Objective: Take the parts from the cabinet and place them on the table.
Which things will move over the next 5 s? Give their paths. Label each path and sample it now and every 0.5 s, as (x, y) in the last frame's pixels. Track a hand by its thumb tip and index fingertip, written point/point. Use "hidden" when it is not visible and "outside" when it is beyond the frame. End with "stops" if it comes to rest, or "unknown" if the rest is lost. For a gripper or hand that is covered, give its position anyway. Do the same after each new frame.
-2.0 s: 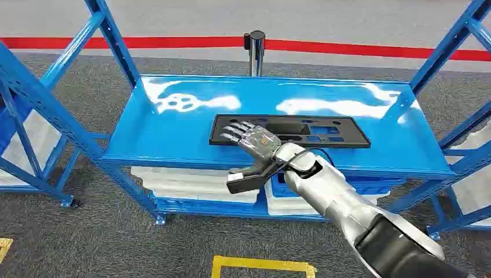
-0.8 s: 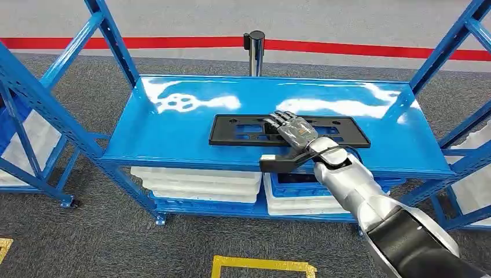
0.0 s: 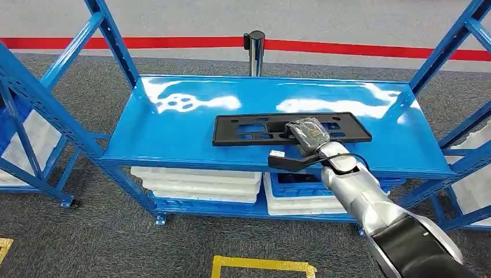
black plastic panel with cutouts: (292, 129) (288, 100) (281, 97) (269, 134) (257, 170) (244, 196) (230, 205) (224, 210) stops
right robot hand: (294, 142)/(287, 131) (301, 123)/(293, 108) (308, 123)/(298, 104) (314, 152)/(303, 129) (320, 180)/(307, 154) (321, 199)/(308, 172) (316, 205)/(302, 180) (314, 208)/(300, 185) (309, 206)/(294, 183) stops

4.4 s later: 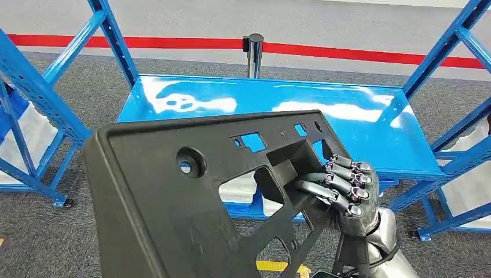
black plastic panel with cutouts: (220, 211) (221, 211) (221, 211) (222, 210) (226, 210) stops

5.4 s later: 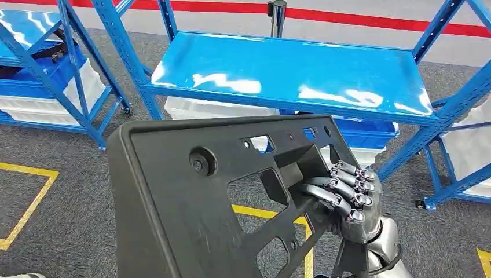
human hand: outside outside outside (41, 101)/(51, 107) (99, 76)/(108, 82) (143, 59)/(151, 66) (178, 53)/(185, 60) (211, 49)/(217, 55) (236, 50)/(241, 56) (263, 53)/(268, 60) (302, 59)/(305, 66)

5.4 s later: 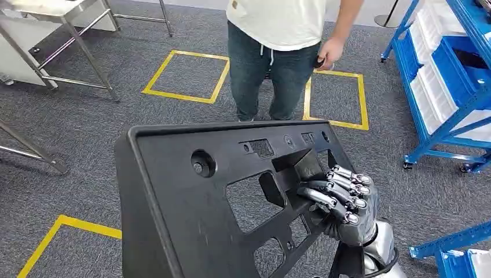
black plastic panel with cutouts: (236, 210) (232, 210) (227, 207) (232, 207) (241, 210) (244, 211) (236, 206) (235, 199) (239, 203) (240, 205) (246, 209)
human hand: (319, 61)/(319, 70) (371, 76)/(368, 84) (421, 92)/(421, 101) outside outside outside outside outside outside outside outside

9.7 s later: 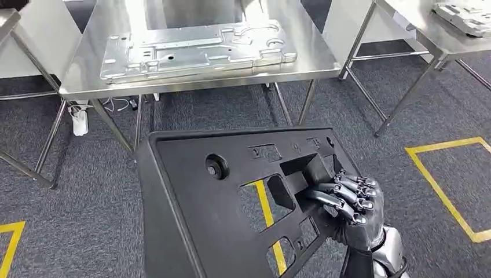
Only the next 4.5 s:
black plastic panel with cutouts: (247, 210) (242, 208) (243, 207) (240, 207) (241, 206) (242, 206) (242, 207) (241, 208) (245, 208) (285, 143)
right robot hand: (319, 217)/(303, 194) (316, 214)/(300, 190) (317, 214)/(302, 190) (316, 214)/(300, 190) (315, 214)/(299, 191) (314, 215)/(298, 191) (314, 217)/(298, 193) (311, 218)/(295, 194) (316, 218)/(299, 194) (317, 165)/(305, 146)

